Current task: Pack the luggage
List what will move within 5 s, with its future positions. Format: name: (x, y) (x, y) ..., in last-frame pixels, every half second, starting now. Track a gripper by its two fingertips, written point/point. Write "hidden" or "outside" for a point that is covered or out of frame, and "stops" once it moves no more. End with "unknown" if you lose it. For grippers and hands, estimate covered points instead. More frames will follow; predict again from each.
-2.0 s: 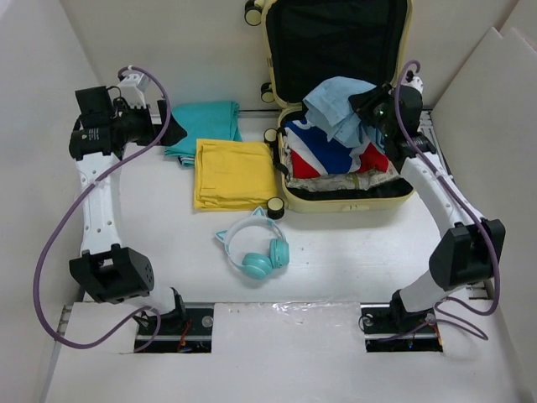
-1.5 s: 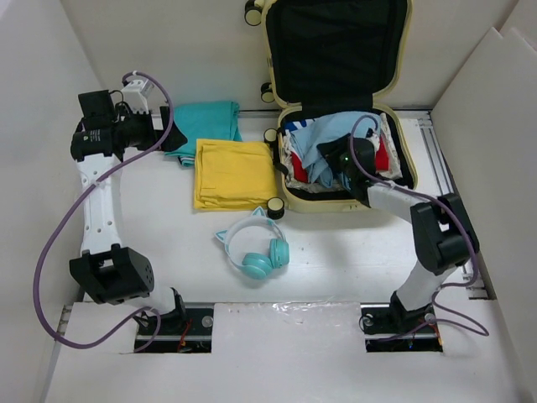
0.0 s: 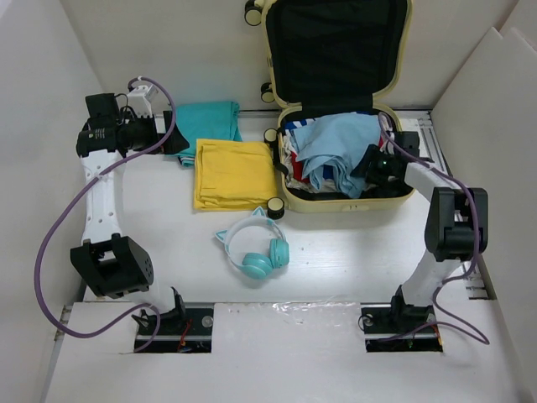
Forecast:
light blue folded garment: (337, 151) (344, 149) (353, 155) stops
yellow folded garment: (235, 175) (235, 175) (235, 175) (235, 175) (235, 175) (235, 175) (235, 175) (235, 174) (225, 171) (218, 162) (238, 150)
robot's left gripper: (162, 142)/(189, 144) (162, 143)/(189, 144) (162, 143)/(189, 144) (161, 143)/(188, 144) (171, 170)/(199, 182) (172, 171)/(200, 180) (184, 179)/(208, 179) (204, 175)/(222, 174) (213, 177)/(217, 177) (207, 152)/(211, 153) (220, 136)/(224, 140)
robot's right gripper: (351, 174)/(361, 179) (378, 166)/(379, 167) (401, 170)/(403, 170) (374, 146)/(394, 144) (338, 176)/(338, 176) (326, 157)/(342, 153) (328, 187)/(350, 180) (329, 189)/(352, 181) (325, 191)/(348, 182) (290, 181)/(313, 164) (288, 170)/(305, 154)

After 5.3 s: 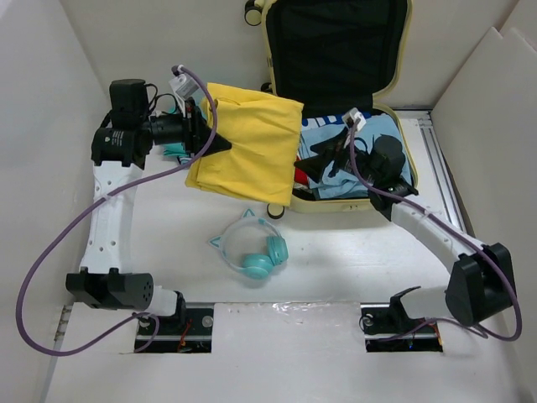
yellow folded garment: (248, 144) (243, 145) (252, 141) (289, 133) (333, 143) (329, 145) (322, 143) (336, 151) (344, 155) stops
robot's left gripper: (228, 138)/(231, 143) (230, 140)/(233, 144) (229, 138)/(232, 142) (241, 128)/(257, 133) (230, 132)/(255, 140) (222, 134)/(248, 143) (222, 134)/(248, 144) (218, 133)/(244, 144) (199, 127)/(227, 142) (202, 145)/(222, 163) (218, 132)/(239, 147)
robot's right gripper: (294, 162)/(308, 148) (275, 162)/(276, 151) (266, 162)/(265, 160) (317, 143)/(319, 142) (364, 155)/(367, 156) (353, 152)/(357, 151) (333, 143)/(337, 141) (360, 150)/(375, 147) (367, 142)/(393, 135) (331, 155)/(355, 145) (328, 156)/(352, 146)

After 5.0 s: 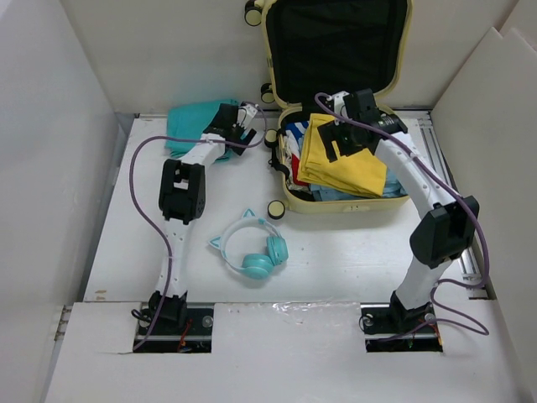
teal folded garment: (202, 130) (199, 160) (196, 190) (193, 217) (193, 219) (193, 221) (232, 190) (310, 157) (343, 165) stops
robot's left gripper: (217, 132)/(238, 147) (222, 150)/(225, 152) (198, 217)/(201, 222) (183, 200)/(202, 225) (153, 203)/(182, 211) (151, 206)/(180, 212) (149, 201)/(180, 206) (149, 196)/(179, 201) (152, 193)/(182, 198) stops
robot's right gripper: (328, 156)/(351, 146) (328, 155)/(351, 145) (295, 175)/(316, 163) (229, 175)/(244, 162) (205, 199)/(219, 190) (209, 208)/(209, 208) (228, 168)/(229, 168) (342, 149)/(343, 149) (381, 169)/(386, 170) (358, 136)/(378, 130) (353, 139)/(354, 139)

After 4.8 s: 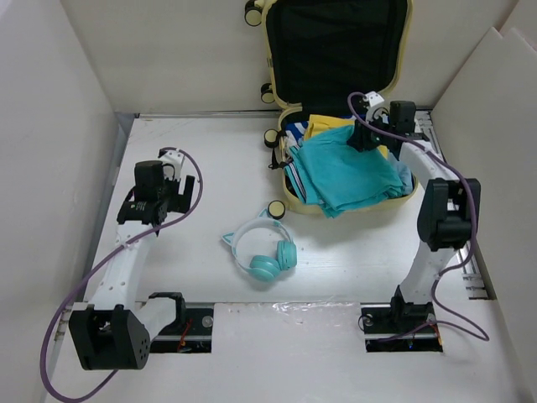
teal folded garment: (343, 170) (350, 159) stops
teal cat-ear headphones: (263, 248) (263, 248) (263, 248) (263, 248) (263, 248) (261, 241) (258, 229) (261, 236) (267, 223) (323, 163) (328, 154)
robot's left gripper: (154, 193)/(184, 199) (156, 196)/(185, 203) (168, 193)/(196, 202) (223, 211)/(241, 230) (235, 224)/(250, 245) (245, 226)/(247, 228) (243, 199)/(245, 202) (246, 207)/(248, 210) (241, 192)/(256, 210) (215, 133)/(245, 149) (218, 157)/(245, 171)
robot's right gripper: (348, 143)/(353, 140) (368, 129)/(370, 129) (365, 127)/(389, 128) (335, 142)/(351, 138) (308, 176)/(308, 176) (312, 155)/(322, 151) (279, 208)/(296, 191) (266, 212)/(282, 198) (273, 200)/(276, 197) (345, 146)/(349, 145) (338, 143)/(349, 141)

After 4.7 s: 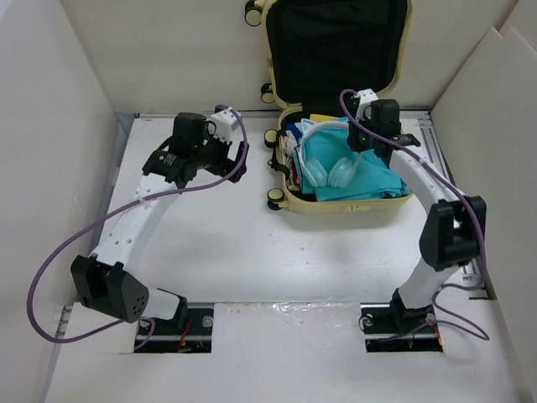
teal cat-ear headphones: (329, 154) (327, 155) (327, 156) (327, 156) (327, 156) (327, 156) (327, 156) (327, 154) (327, 152) (334, 154) (340, 157)
robot's left gripper: (219, 154)/(246, 169) (217, 156)/(245, 171) (223, 156)/(249, 170) (270, 162)/(282, 166) (260, 167)/(273, 167) (265, 174)/(276, 160) (282, 173)/(285, 162) (285, 163)/(285, 161) (282, 154)/(284, 153) (291, 145)/(292, 145) (308, 152)/(311, 154)
robot's right gripper: (347, 141)/(351, 140) (335, 140)/(358, 134) (384, 117)/(413, 113) (414, 162)/(424, 163) (395, 149)/(411, 148) (374, 153)/(391, 150) (381, 148)/(398, 143) (382, 145)/(400, 140) (373, 147)/(391, 141) (376, 147)/(394, 141) (379, 151)/(399, 144)

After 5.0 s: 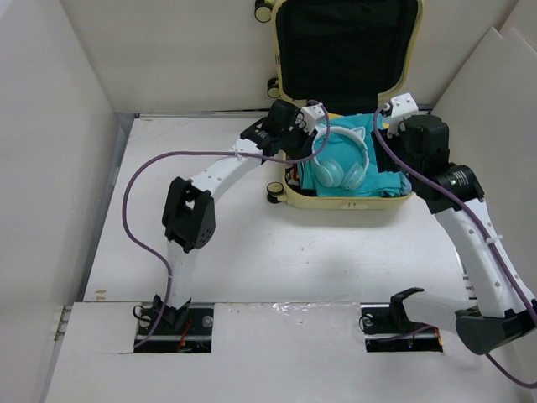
robot's left gripper: (308, 151)/(312, 154) (312, 149)/(325, 162) (299, 120)/(322, 138) (267, 124)/(286, 129) (286, 132)/(288, 132) (300, 131)/(301, 131) (303, 141)/(308, 142) (288, 125)/(310, 135) (275, 107)/(296, 116) (269, 120)/(289, 126) (285, 135)/(290, 136)
robot's right gripper: (379, 151)/(399, 144) (377, 153)/(403, 144) (374, 154)/(400, 146) (373, 156)/(398, 147) (371, 158)/(395, 149) (371, 159)/(396, 150) (373, 163)/(398, 153) (372, 163)/(399, 152) (379, 162)/(407, 159) (411, 182)/(427, 187) (405, 191)/(416, 194)

